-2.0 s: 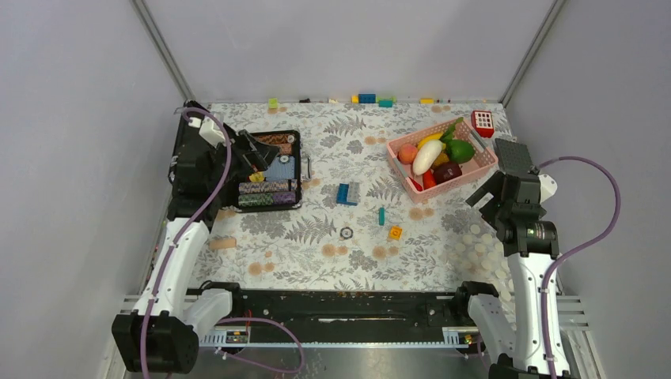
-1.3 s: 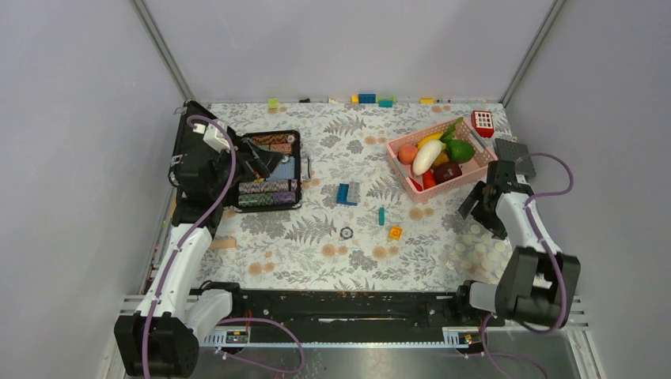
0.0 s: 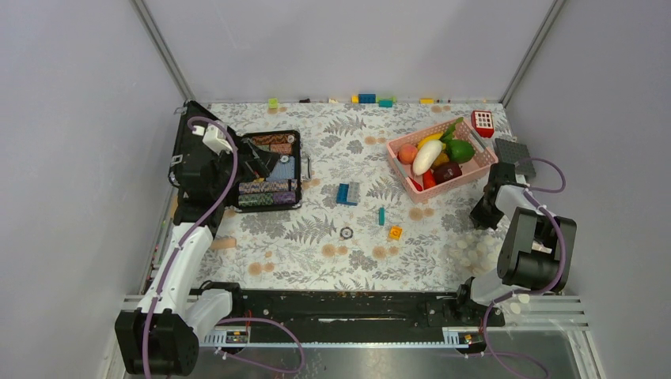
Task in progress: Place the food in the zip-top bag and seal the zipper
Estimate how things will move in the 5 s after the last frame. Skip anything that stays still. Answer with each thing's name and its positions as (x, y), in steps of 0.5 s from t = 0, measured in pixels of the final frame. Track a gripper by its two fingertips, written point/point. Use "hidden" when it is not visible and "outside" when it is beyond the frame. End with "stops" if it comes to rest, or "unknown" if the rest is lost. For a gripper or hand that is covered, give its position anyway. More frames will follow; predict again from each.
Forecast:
clear zip-top bag: (482, 258) (456, 238) (430, 219) (389, 234) (382, 239) (382, 241) (382, 241) (380, 240) (367, 212) (340, 137) (338, 151)
left gripper: (280, 156)/(265, 178) (290, 156)/(273, 176) (300, 156)/(280, 174) (336, 171)/(321, 187) (356, 186)/(342, 205) (348, 209)/(334, 228) (350, 206)/(337, 222) (349, 206)/(342, 215) (346, 188)/(342, 194) (333, 148)/(330, 153) (331, 157)/(328, 162)
right gripper: (471, 219)/(477, 226) (441, 211)/(447, 219) (411, 204)/(418, 211) (366, 226)/(371, 231) (360, 241)/(366, 246) (361, 247)/(367, 251) (361, 247)/(367, 251) (358, 249)/(371, 256) (359, 235)/(380, 252) (371, 184)/(384, 211) (349, 165)/(357, 188)

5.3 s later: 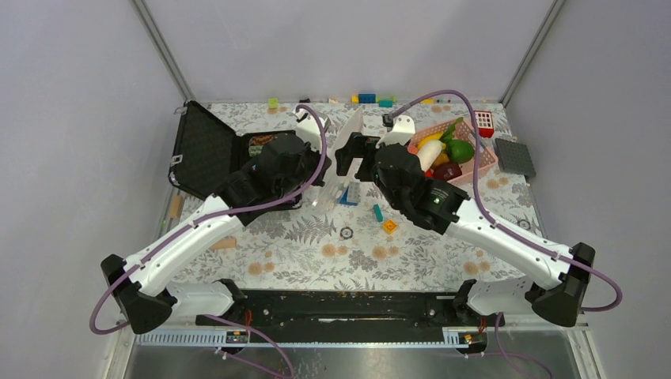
clear zip-top bag: (338, 159) (333, 167) (334, 190) (337, 198) (340, 181) (340, 168) (339, 165) (339, 166) (337, 171) (332, 175) (336, 181)
white radish with green leaves: (431, 152) (431, 152) (431, 152) (431, 152) (431, 152) (431, 152) (430, 154) (429, 156) (400, 145) (364, 140) (362, 141)
left gripper: (330, 161)/(327, 168) (314, 163)/(312, 171) (312, 183)/(309, 189) (318, 194)/(315, 199) (328, 183)/(324, 187) (331, 171)/(328, 176) (332, 169)/(329, 173) (332, 169)/(329, 173) (330, 171)/(327, 175) (332, 168)/(329, 174) (336, 169)/(333, 174)
right gripper: (338, 154)/(342, 175) (359, 173)/(357, 193) (363, 200)/(368, 218) (379, 193)/(390, 211) (412, 145)/(425, 163) (424, 128)/(440, 144) (425, 136)/(440, 149) (425, 143)/(439, 154) (390, 139)/(403, 159) (350, 142)/(363, 169) (348, 144)/(362, 174)

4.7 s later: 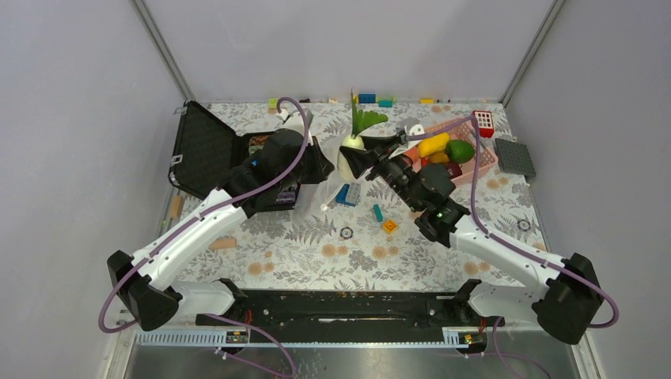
clear zip-top bag: (329, 178) (342, 183) (325, 197) (325, 201) (338, 188) (342, 185) (346, 184) stops
white radish with green leaves: (355, 144) (368, 137) (357, 173) (350, 184) (326, 207) (330, 203) (331, 202) (331, 204) stops
left gripper: (334, 166)/(331, 172) (338, 172)/(334, 177) (333, 171)/(330, 176) (335, 172)/(332, 177) (334, 174)/(331, 179) (333, 177)/(329, 181) (339, 176)/(336, 181) (342, 177)/(339, 182) (344, 179)/(341, 183) (346, 180)/(343, 184) (340, 181)/(337, 185)
right gripper: (341, 148)/(355, 176) (354, 140)/(369, 173) (344, 176)/(361, 203) (336, 187)/(355, 210) (346, 174)/(361, 198) (402, 157)/(419, 170) (403, 141)/(421, 154) (397, 146)/(417, 159) (399, 147)/(418, 160) (402, 144)/(418, 158) (415, 137)/(431, 152)

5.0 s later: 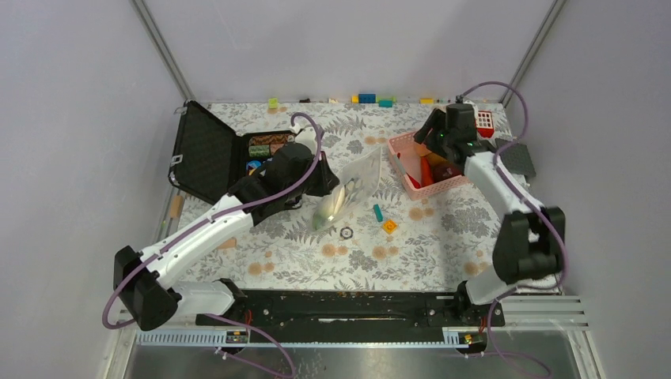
peach: hidden (375, 163) (355, 178) (341, 192) (323, 210) (319, 215) stops
red chili pepper: (412, 180) (412, 180) hidden hidden hidden (412, 180) (412, 180) (412, 177) (410, 168) stops
right gripper: (415, 137)/(431, 152) (366, 158)/(389, 176) (344, 174)/(363, 188) (351, 170)/(367, 187) (361, 165)/(373, 184) (397, 150)/(406, 167) (409, 142)/(426, 158) (407, 137)/(425, 155) (417, 135)/(432, 157) (421, 138)/(436, 157) (426, 140)/(440, 157)

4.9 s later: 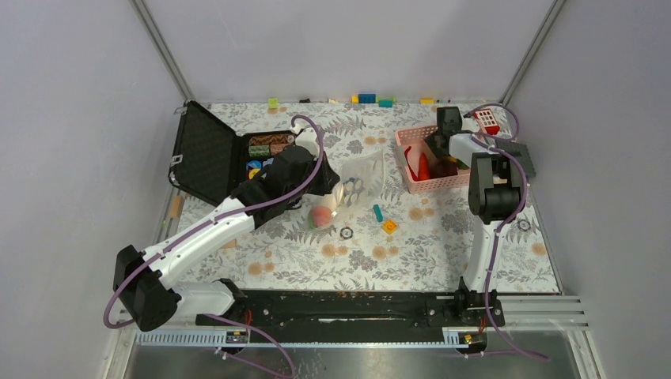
dark red apple: (443, 169) (443, 170) (443, 171) (441, 170) (439, 173) (437, 176) (437, 176) (430, 173) (408, 166) (387, 160) (354, 168)
pink plastic basket: (446, 157) (446, 157) (446, 157) (446, 157) (444, 160) (443, 162) (443, 162) (444, 165) (444, 173) (444, 181) (445, 182)
green pepper: (464, 158) hidden hidden (467, 159) (467, 161) (467, 164) (468, 164) (469, 164) hidden hidden (470, 180)
brown kiwi: (447, 158) (445, 157) (443, 156) hidden hidden (448, 166) hidden hidden hidden (439, 186) hidden
red chili pepper: (410, 164) (410, 164) (410, 164) (410, 164) (409, 167) (409, 170) (409, 170) (408, 172) (407, 180) (406, 187) (406, 188)
orange-red carrot: (423, 166) (423, 166) (423, 166) (421, 166) (418, 170) (416, 173) (416, 173) (416, 175) (416, 184) (416, 192) (416, 193)
right gripper: (426, 140)/(439, 157) (428, 140)/(443, 156) (431, 139)/(447, 156) (429, 149)/(447, 163) (432, 157)/(447, 167) (432, 161)/(447, 170) (424, 165)/(449, 175) (417, 168)/(441, 179) (398, 165)/(419, 180) (379, 162)/(397, 181) (348, 163)/(365, 183)

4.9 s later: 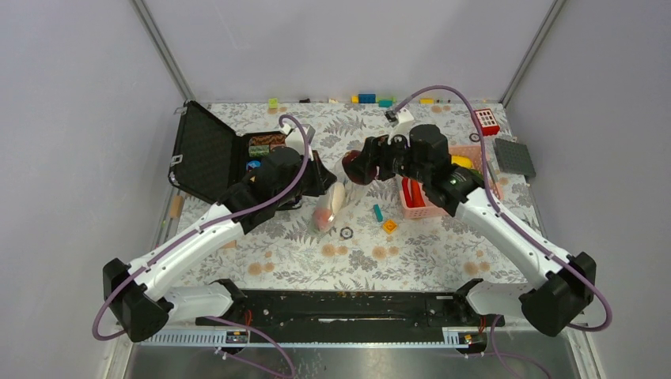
dark red apple: (356, 165) (340, 190) (342, 195) (342, 196) (345, 197) stops
right gripper: (348, 163)/(365, 183) (348, 164)/(364, 180) (403, 153)/(416, 178) (421, 164)/(439, 181) (423, 175)/(444, 182) (421, 181)/(442, 184) (420, 178)/(440, 180) (424, 177)/(443, 180) (426, 181)/(445, 184) stops

